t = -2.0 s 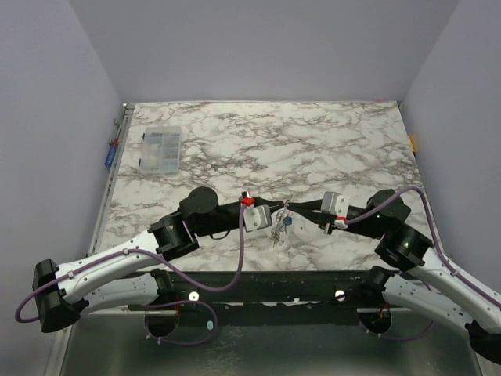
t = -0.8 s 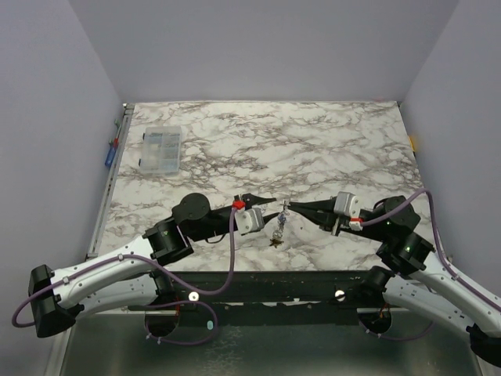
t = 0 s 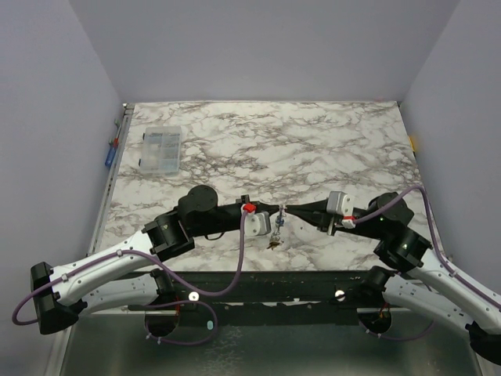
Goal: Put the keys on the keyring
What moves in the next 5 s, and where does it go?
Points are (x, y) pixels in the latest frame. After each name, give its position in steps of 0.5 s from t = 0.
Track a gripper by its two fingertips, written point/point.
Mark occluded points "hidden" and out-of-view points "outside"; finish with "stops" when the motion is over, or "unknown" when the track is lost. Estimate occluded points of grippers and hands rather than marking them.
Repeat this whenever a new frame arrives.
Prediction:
metal keyring plate with tagged keys: (279, 223) (279, 225) (279, 225) (277, 225) (277, 221) (276, 212) (275, 211) (275, 220) (274, 226) stops
robot's left gripper: (280, 208)/(280, 209) (279, 206)/(280, 212) (279, 204)/(280, 213) (278, 206)/(279, 208) (279, 206)/(279, 206) (280, 198)/(280, 198) (275, 192)/(278, 200) (273, 197)/(276, 208) (273, 203)/(275, 216) (273, 206)/(275, 215) (274, 208)/(274, 208)
robot's right gripper: (286, 207)/(286, 207) (284, 207)/(284, 207) (283, 208)/(283, 208) (283, 208)/(283, 208) (283, 206)/(283, 206) (282, 195)/(282, 195) (281, 189)/(281, 189) (279, 204)/(279, 204) (277, 207)/(277, 207) stops

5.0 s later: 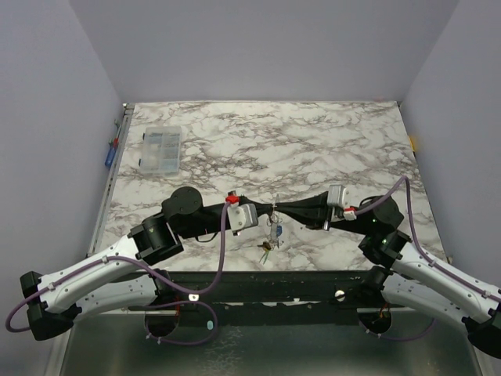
robot's left gripper: (274, 208)/(274, 208) (275, 205)/(275, 205) (273, 206)/(273, 206) (275, 207)/(275, 207) (275, 208)/(275, 208) (274, 210)/(274, 210) (271, 201)/(273, 215) (274, 203)/(276, 219) (273, 205)/(274, 213) (275, 211)/(275, 211) (276, 206)/(276, 207)
robot's right gripper: (275, 206)/(275, 206) (274, 209)/(276, 200) (278, 205)/(280, 191) (280, 214)/(281, 202) (276, 211)/(277, 204) (276, 210)/(276, 210) (279, 211)/(279, 211) (282, 209)/(282, 209) (281, 212)/(281, 212) (280, 209)/(280, 209) (273, 207)/(273, 207)

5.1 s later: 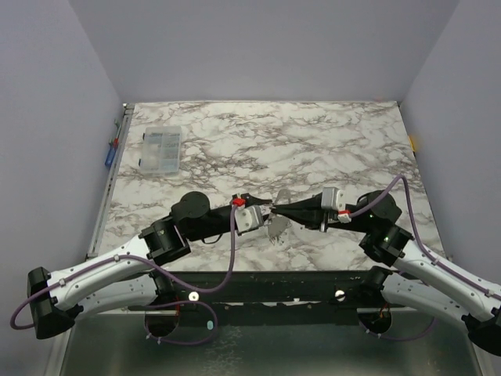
metal keyring plate with tagged keys: (279, 216) (275, 229) (275, 229) (276, 228) (274, 227) (272, 224) (279, 225) (279, 225) (275, 224) (273, 223) (277, 228)
robot's left gripper: (273, 203)/(276, 213) (264, 198)/(266, 209) (272, 206)/(273, 221) (275, 212)/(275, 218) (274, 216)/(274, 216) (275, 211)/(275, 211) (276, 213)/(276, 213) (277, 212)/(277, 212) (278, 212)/(278, 212) (277, 212)/(277, 212) (276, 208)/(277, 217)
robot's right gripper: (273, 206)/(273, 206) (276, 214)/(276, 214) (277, 214)/(277, 214) (276, 216)/(276, 216) (273, 215)/(273, 215) (275, 218)/(276, 202) (283, 217)/(284, 201) (282, 218)/(283, 206) (280, 216)/(280, 208) (277, 214)/(277, 210) (278, 212)/(278, 212)

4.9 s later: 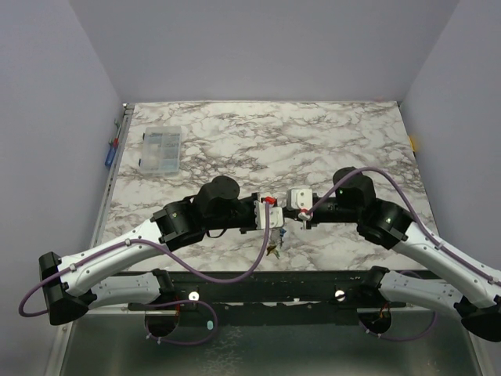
robot's left gripper: (276, 212)/(276, 215) (271, 200)/(273, 215) (274, 204)/(276, 214) (278, 209)/(278, 209) (282, 211)/(282, 211) (278, 203)/(280, 213) (279, 205)/(281, 218) (280, 206)/(282, 227) (279, 213)/(281, 233) (281, 216)/(282, 224) (278, 217)/(278, 217)

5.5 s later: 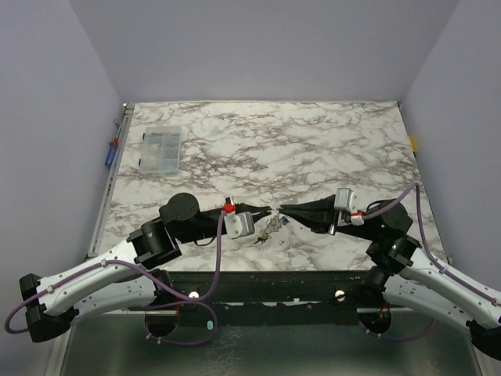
metal keyring plate with tagged keys: (273, 223) (272, 229) (271, 224) (276, 211) (279, 196) (282, 182) (281, 168) (280, 155) (269, 173) (260, 182) (257, 184)
robot's left gripper: (271, 210)/(271, 210) (267, 210)/(267, 210) (268, 206)/(268, 206) (270, 195)/(271, 195) (274, 171)/(274, 171) (275, 162)/(275, 162) (273, 132)/(273, 132) (269, 137)/(269, 137) (251, 196)/(251, 196) (245, 206)/(245, 206) (239, 208)/(239, 208)
robot's right gripper: (281, 205)/(281, 205) (282, 212)/(286, 197) (282, 217)/(289, 193) (285, 211)/(295, 186) (306, 192)/(326, 172) (314, 192)/(335, 174) (317, 193)/(339, 175) (321, 194)/(343, 177) (320, 194)/(342, 177) (319, 194)/(341, 177) (315, 194)/(337, 177)

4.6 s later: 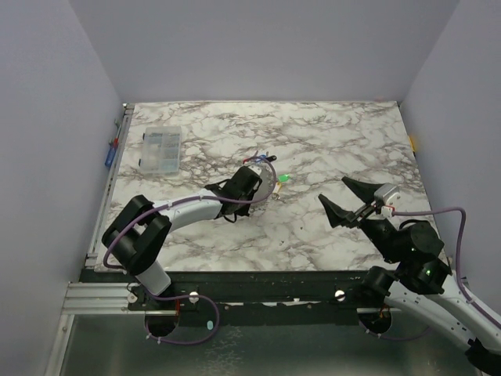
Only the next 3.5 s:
robot's left gripper: (244, 207)/(244, 208) (238, 207)/(239, 208) (222, 196)/(237, 204) (188, 174)/(217, 178) (147, 177)/(179, 169) (153, 174)/(186, 168) (160, 173)/(192, 169) (164, 172)/(196, 169)
robot's right gripper: (319, 194)/(341, 177) (314, 194)/(336, 178) (312, 195)/(333, 178) (312, 188)/(338, 170) (296, 185)/(319, 175) (297, 178)/(320, 177) (294, 173)/(318, 172) (297, 171)/(322, 169)

